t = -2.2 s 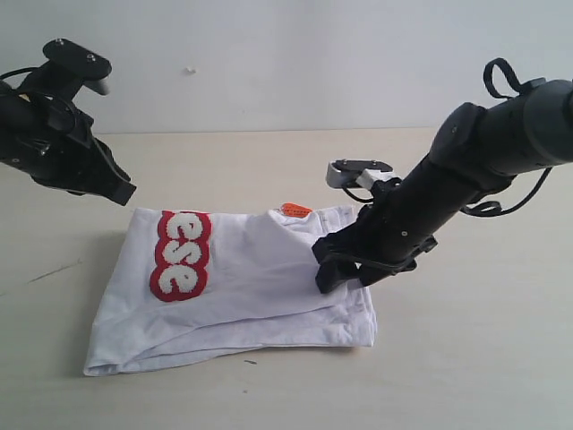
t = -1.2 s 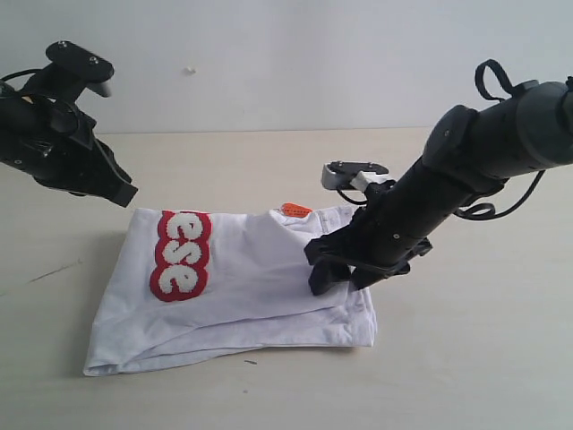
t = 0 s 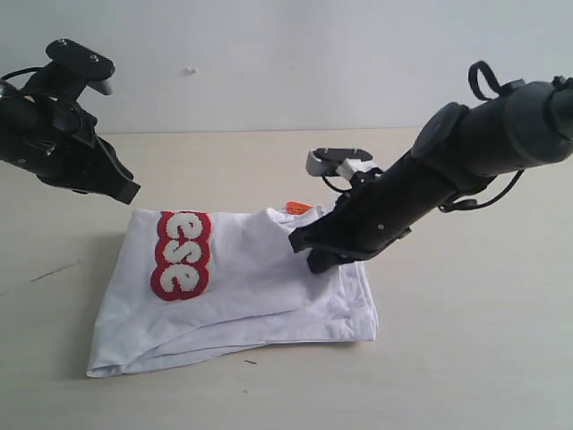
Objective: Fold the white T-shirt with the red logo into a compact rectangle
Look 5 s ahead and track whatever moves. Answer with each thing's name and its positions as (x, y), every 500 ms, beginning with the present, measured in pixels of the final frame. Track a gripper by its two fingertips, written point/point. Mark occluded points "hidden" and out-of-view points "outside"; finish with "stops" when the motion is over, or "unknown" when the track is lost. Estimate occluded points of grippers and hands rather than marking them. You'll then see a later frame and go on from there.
white T-shirt with red logo: (231, 288) (288, 286) (318, 289) (321, 288) (311, 298) (301, 308) (299, 310) (299, 308) (298, 305) stops
robot's left gripper: (129, 184)/(129, 185) (131, 179)/(132, 179) (132, 179)/(132, 179) (132, 179)/(133, 179) (140, 185)/(141, 185) (145, 186)/(145, 187) (228, 271)/(228, 272) (217, 365)/(218, 366) (199, 365)/(199, 365) (207, 325)/(207, 326) (212, 283)/(212, 283)
robot's right gripper: (309, 269)/(313, 268) (386, 244)/(391, 242) (428, 261)/(456, 246) (435, 233)/(465, 220) (347, 280)/(347, 280) (289, 336)/(289, 336) (337, 251)/(359, 240) (381, 271)/(391, 265) (388, 221)/(397, 216) (358, 201)/(368, 196) (393, 310)/(393, 310)

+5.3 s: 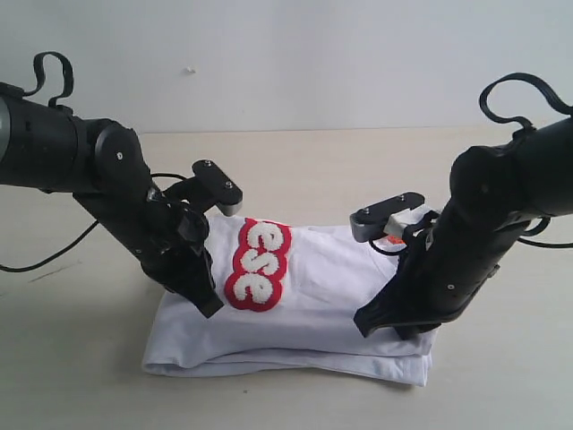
robot's left gripper: (210, 293)/(210, 294) (208, 245)/(209, 246) (69, 22)/(70, 23) outside outside outside outside outside outside outside outside
robot's right gripper: (399, 335)/(400, 335) (387, 255)/(388, 255) (540, 46)/(541, 46) outside outside outside outside stops

